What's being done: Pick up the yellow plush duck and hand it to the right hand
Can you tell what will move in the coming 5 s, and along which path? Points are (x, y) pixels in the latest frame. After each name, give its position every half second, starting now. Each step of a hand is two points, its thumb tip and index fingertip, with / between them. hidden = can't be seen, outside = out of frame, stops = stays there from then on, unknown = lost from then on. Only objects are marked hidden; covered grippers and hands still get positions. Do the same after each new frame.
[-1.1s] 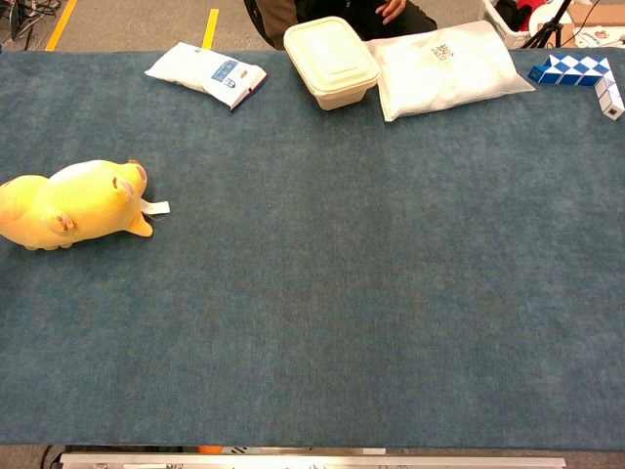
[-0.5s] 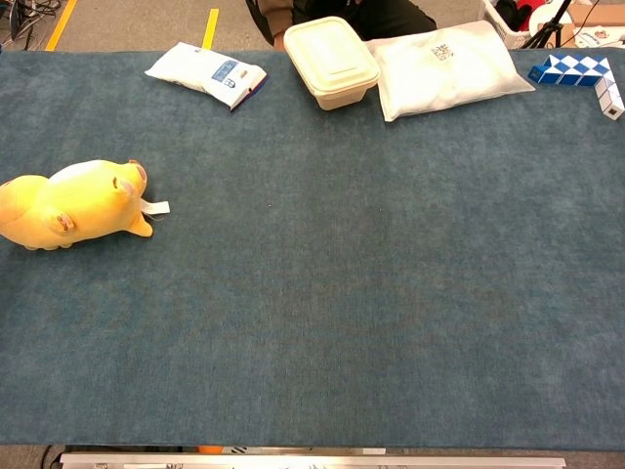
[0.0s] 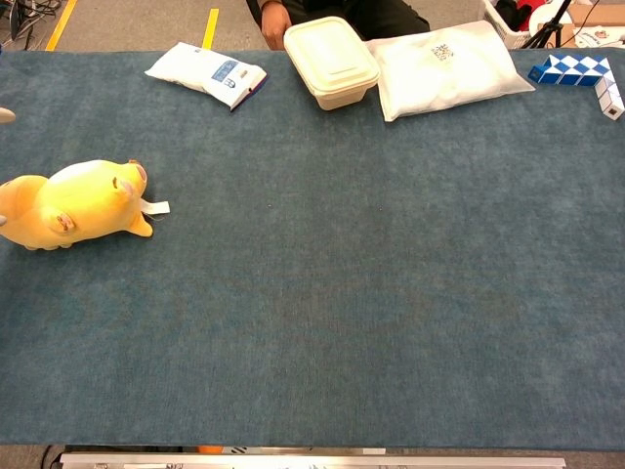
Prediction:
yellow plush duck: (71, 205) (71, 205) (72, 206) (78, 205) (110, 185) (163, 157) (191, 146) (201, 143) (207, 144) (210, 145) (246, 135)
left robot hand: (5, 221)/(15, 117) (31, 238)/(42, 151) (58, 243)/(59, 167) (69, 231)/(71, 175) (99, 206)/(101, 146) (147, 184)/(147, 110) (175, 177)/(174, 100) (183, 176)/(180, 99) (188, 177)/(186, 101) (190, 178)/(187, 103) (164, 176)/(183, 87)
right robot hand: outside outside outside outside outside (443, 151)/(400, 6) (353, 161)/(298, 19) (290, 168)/(234, 30) (259, 177)/(202, 43) (249, 158)/(223, 57) (279, 152)/(252, 53)
human hand on the left: (289, 34)/(282, 50) (273, 43)/(267, 50) (263, 45)/(254, 50) outside outside outside outside outside outside outside outside

